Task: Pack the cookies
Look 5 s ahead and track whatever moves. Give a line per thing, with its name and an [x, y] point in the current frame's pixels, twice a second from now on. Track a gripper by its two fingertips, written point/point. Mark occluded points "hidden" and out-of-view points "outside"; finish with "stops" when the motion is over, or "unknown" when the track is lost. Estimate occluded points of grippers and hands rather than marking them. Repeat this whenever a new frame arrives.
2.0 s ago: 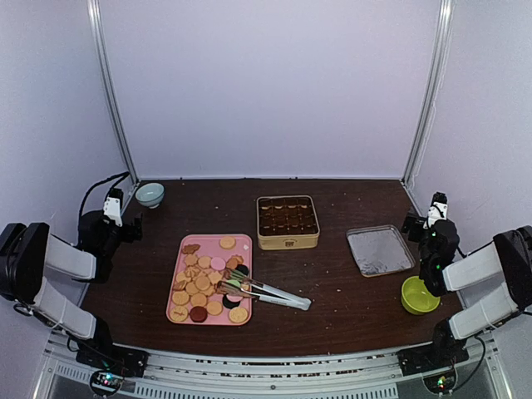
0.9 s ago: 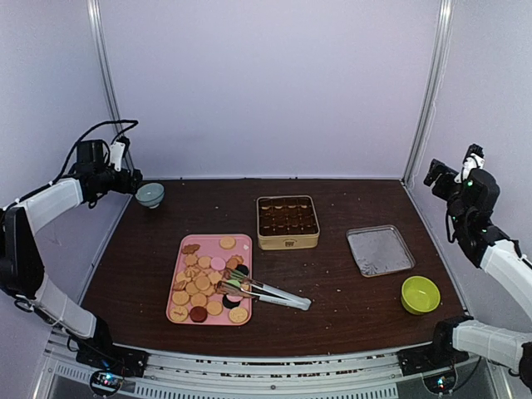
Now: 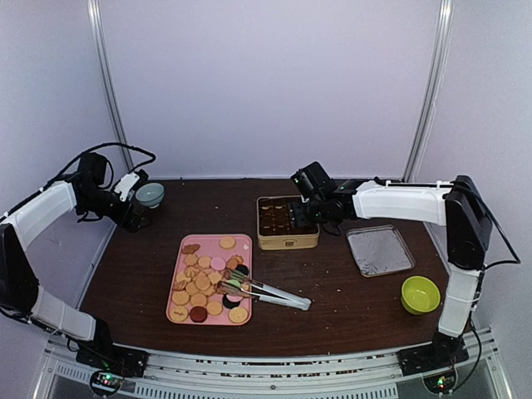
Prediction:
gold cookie tin with brown insert: [288, 222] [288, 222] [288, 222] [294, 233] [292, 250] [287, 259] stops
robot's left gripper: [134, 209]/[152, 223] [143, 216]/[157, 235] [144, 217]/[158, 236] [148, 217]/[161, 237] [150, 218]/[162, 238] [152, 220]/[164, 241] [153, 224]/[163, 246] [152, 226]/[162, 248] [154, 226]/[163, 249] [154, 224]/[163, 248] [155, 227]/[162, 252]
robot's right gripper: [294, 214]/[318, 208] [310, 215]/[325, 214] [315, 222]/[322, 222] [323, 232]/[325, 232] [322, 253]/[323, 253] [311, 250]/[335, 246] [257, 301]/[270, 289] [247, 308]/[256, 296] [257, 309]/[265, 298] [269, 311]/[271, 307] [272, 310]/[272, 309]

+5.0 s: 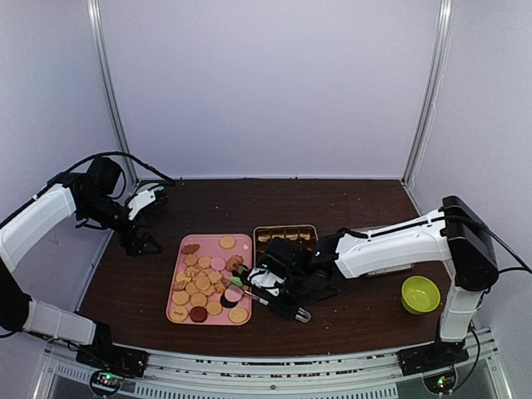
metal tongs with white handles: [266, 298] [228, 280] [218, 272] [216, 265] [213, 259] [227, 223] [235, 179] [237, 162] [236, 160] [234, 160] [234, 165]
robot's left gripper: [155, 226]/[162, 251] [141, 228]/[136, 267] [157, 245]/[148, 277] [163, 259]/[159, 272] [168, 269]/[168, 269] [184, 238]/[184, 238] [190, 198]/[190, 198] [191, 194]/[191, 194] [189, 190]/[189, 190] [187, 193]/[187, 193] [185, 198]/[185, 198]
robot's right gripper: [272, 310]/[272, 310] [241, 298]/[241, 297] [222, 301]/[223, 299] [214, 296]/[214, 294] [209, 299]/[220, 273] [293, 200]/[314, 183] [257, 192]/[271, 183] [249, 149]/[255, 149] [246, 147]/[247, 149] [245, 148]/[243, 150] [256, 144]/[254, 147]

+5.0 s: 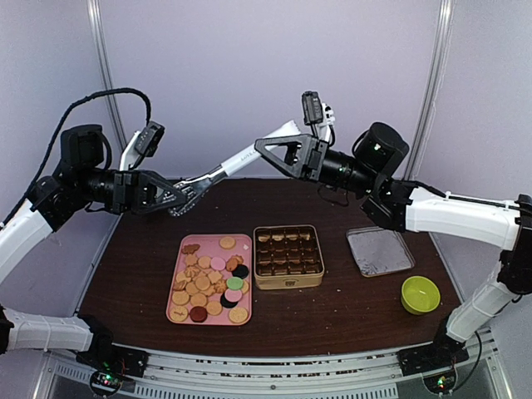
metal tongs with white handles: [234, 165] [234, 165] [233, 165] [232, 236] [231, 309] [255, 338] [256, 339] [256, 339] [255, 342] [250, 326] [228, 221]
robot's left gripper: [185, 198]/[185, 198] [184, 199]/[184, 199] [182, 199]/[181, 199] [181, 202]/[178, 205] [183, 214]/[183, 221] [181, 265]/[180, 286] [172, 260]/[173, 281] [163, 258]/[163, 277] [161, 257]/[160, 277] [161, 255]/[161, 275] [167, 227]/[158, 254]
robot's right gripper: [257, 144]/[255, 146] [243, 156]/[241, 158] [241, 157]/[238, 158] [244, 172]/[247, 171] [236, 198]/[245, 194] [242, 280]/[257, 267] [253, 355]/[259, 332] [258, 348]/[260, 328] [261, 338]/[260, 330] [265, 324]/[265, 322] [245, 211]/[247, 211]

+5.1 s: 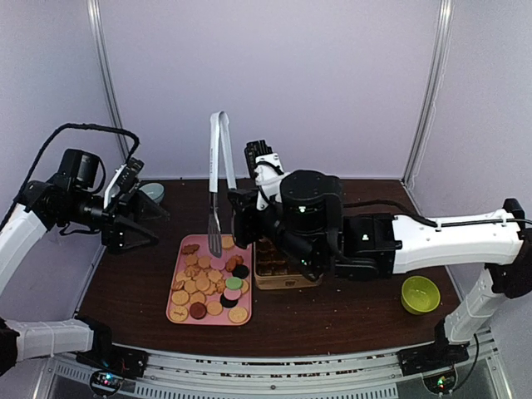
metal tongs with white handles: [220, 183] [191, 169] [188, 166] [190, 180] [198, 210] [201, 215] [204, 213] [221, 215] [213, 227] [204, 240] [204, 249]
robot's left gripper: [169, 217]/[158, 240] [179, 209]/[165, 218] [177, 220]/[173, 221] [177, 234]/[177, 234] [175, 263]/[175, 263] [173, 270]/[173, 270] [174, 266]/[174, 266] [173, 238]/[167, 262] [134, 214]/[145, 231] [123, 229]/[138, 239] [124, 230]/[139, 240]
robot's right gripper: [231, 195]/[233, 194] [192, 178]/[194, 178] [185, 176]/[187, 176] [206, 184]/[225, 177] [204, 196]/[213, 186] [192, 210]/[196, 203] [191, 208]/[194, 204] [215, 210]/[222, 204] [196, 237]/[207, 229] [193, 245]/[205, 236] [192, 255]/[206, 245]

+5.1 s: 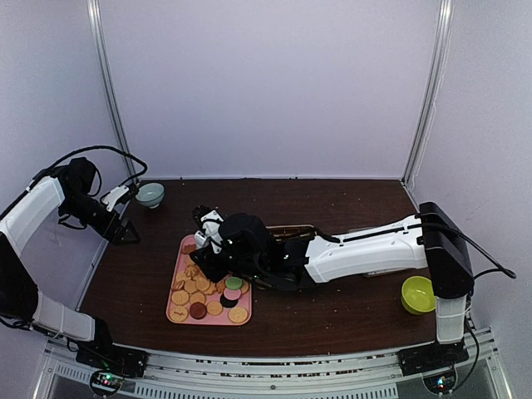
metal tongs with white handles: [204, 250] [207, 252] [211, 253] [216, 247] [239, 214] [267, 209] [265, 210] [265, 210] [267, 205] [234, 217] [198, 231]
small tan cookie: hidden hidden [209, 278] [213, 271] [233, 240] [265, 234] [263, 237] [263, 238] [263, 238] hidden hidden
robot's right gripper: [192, 255]/[206, 245] [193, 252]/[210, 241] [203, 250]/[214, 244] [207, 248]/[214, 244] [232, 202]/[240, 198] [258, 200]/[265, 195] [253, 204]/[259, 199] [252, 204]/[261, 197] [252, 202]/[259, 197] [219, 212]/[226, 206] [188, 230]/[198, 222]

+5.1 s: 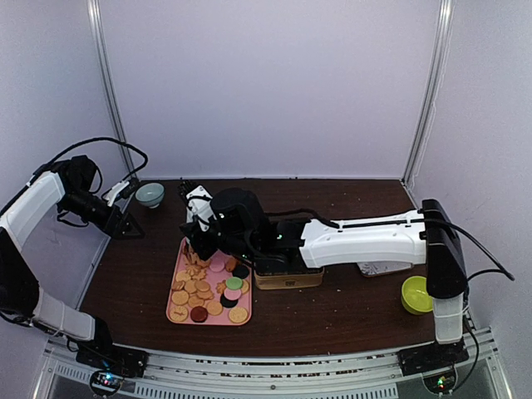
metal tongs with white handles: [193, 233] [190, 240] [189, 243] [188, 238] [201, 232] [234, 222] [272, 206] [275, 209] [278, 207] [279, 203] [276, 199]
golden swirl cookie: [194, 270] [194, 270] [195, 270] [194, 263] [205, 257] [236, 247] [273, 231] [275, 234] stops
robot's right gripper: [183, 227]/[193, 219] [177, 239]/[188, 230] [175, 241]/[185, 232] [173, 232]/[183, 225] [172, 223]/[182, 217] [237, 203]/[247, 197] [267, 197]/[277, 193] [268, 201]/[281, 195] [268, 203]/[281, 197] [271, 190]/[280, 186] [267, 187]/[275, 183]

